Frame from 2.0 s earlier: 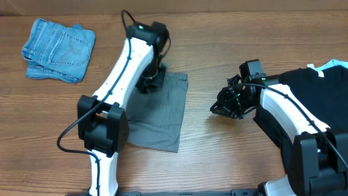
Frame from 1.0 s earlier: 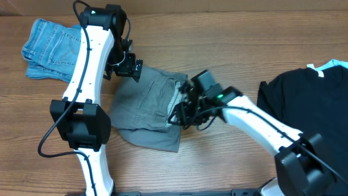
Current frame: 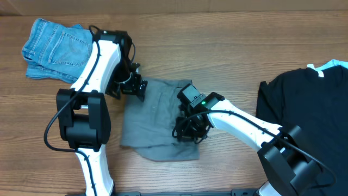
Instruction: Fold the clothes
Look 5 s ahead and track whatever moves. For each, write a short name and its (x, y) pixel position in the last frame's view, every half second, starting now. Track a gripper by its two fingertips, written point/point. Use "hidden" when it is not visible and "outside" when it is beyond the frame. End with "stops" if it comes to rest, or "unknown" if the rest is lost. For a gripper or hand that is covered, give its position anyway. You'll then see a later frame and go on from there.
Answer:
grey shorts: (159, 119) (179, 128) (183, 128) (186, 129) (188, 129) (183, 126) stops
robot's left gripper: (121, 99)/(143, 101) (131, 108)/(145, 109) (138, 102)/(151, 102) (161, 99)/(165, 100) (160, 108)/(164, 109) (156, 92)/(165, 93) (180, 91)/(186, 95) (178, 88)/(184, 91) (173, 82)/(180, 86) (188, 96)/(190, 97) (175, 82)/(180, 84)
robot's right gripper: (180, 141)/(181, 141) (209, 149)/(211, 149) (215, 124)/(224, 125) (189, 102)/(189, 102) (205, 104)/(205, 104) (219, 115)/(221, 116) (202, 130)/(203, 131) (221, 152)/(221, 152) (222, 136)/(223, 137) (207, 137)/(208, 138) (211, 147)/(212, 148)

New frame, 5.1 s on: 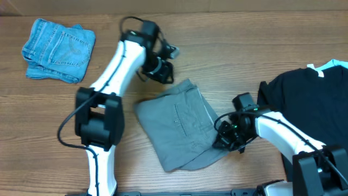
grey shorts: (182, 126) (182, 126) (181, 126) (180, 126) (179, 126) (186, 119) (198, 106) (200, 103) (204, 108) (214, 121) (214, 121)
robot's left gripper: (167, 79)/(172, 81) (153, 93)/(164, 97) (151, 108)/(151, 108) (142, 107)/(154, 111) (142, 81)/(157, 86) (142, 81)/(157, 87) (140, 80)/(159, 87) (143, 83)/(160, 89) (144, 87)/(159, 91) (150, 88)/(168, 92) (160, 111)/(176, 110)
robot's right gripper: (214, 146)/(215, 147) (206, 131)/(214, 135) (207, 147)/(208, 147) (222, 136)/(227, 140) (212, 139)/(231, 155) (211, 138)/(211, 139) (226, 91)/(238, 97) (216, 109)/(219, 111) (220, 143)/(220, 144) (232, 130)/(235, 131) (220, 130)/(222, 132)

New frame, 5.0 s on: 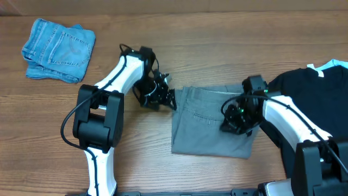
grey shorts: (214, 121) (214, 121) (217, 121) (219, 121) (219, 120) (209, 115) (159, 50) (115, 33) (71, 15) (62, 12) (62, 29)
robot's left gripper: (160, 111)/(176, 110) (175, 123)/(190, 116) (192, 126)/(201, 122) (195, 124)/(206, 119) (203, 122)/(204, 121) (191, 113)/(192, 113) (151, 43)/(152, 43) (87, 16)/(87, 16) (47, 2)/(48, 1) outside (45, 11)/(45, 10)
robot's right gripper: (220, 130)/(222, 132) (219, 135)/(221, 136) (219, 135)/(220, 136) (220, 135)/(220, 135) (220, 135)/(220, 136) (223, 131)/(223, 131) (224, 103)/(224, 103) (224, 105)/(224, 105) stops

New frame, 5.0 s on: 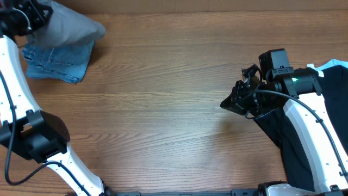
grey shorts: (64, 27) (38, 52) (39, 56) (49, 53) (58, 50) (61, 49) (61, 50) (62, 50) (62, 49) (65, 48) (69, 42)
robot's left gripper: (47, 11)/(48, 11) (13, 34)/(14, 33) outside (71, 43)/(71, 43) (33, 56)/(43, 50) (14, 55)/(35, 44) (36, 66)/(38, 65) (27, 72)/(34, 66) (28, 61)/(40, 53) (53, 81)/(64, 74) (86, 62)/(95, 54)

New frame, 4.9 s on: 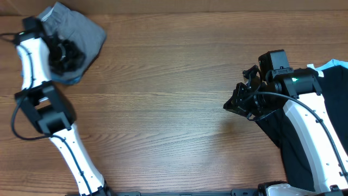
robot's left gripper: (79, 64)/(88, 55) (87, 53)/(98, 44) (49, 41)/(87, 38) (33, 86)/(81, 84) (37, 119)/(86, 118) (37, 119)/(86, 118) (37, 119)/(86, 118) (36, 119)/(85, 118) (36, 119)/(85, 118) (36, 119)/(85, 118) (32, 108)/(82, 106)
robot's right gripper: (224, 107)/(225, 108) (225, 109)/(226, 109) (236, 90)/(241, 90) (253, 109)/(283, 102) (252, 116)/(281, 111) (259, 107)/(292, 102) (249, 113)/(280, 106) (239, 117)/(267, 110) (236, 116)/(263, 109) stops

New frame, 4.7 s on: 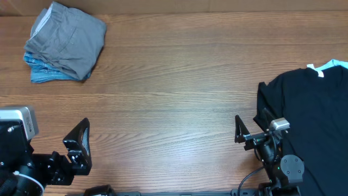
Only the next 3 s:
robot's left gripper: (36, 119)/(85, 118) (43, 96)/(88, 96) (88, 111)/(121, 116) (94, 112)/(124, 115) (97, 114)/(126, 116) stops

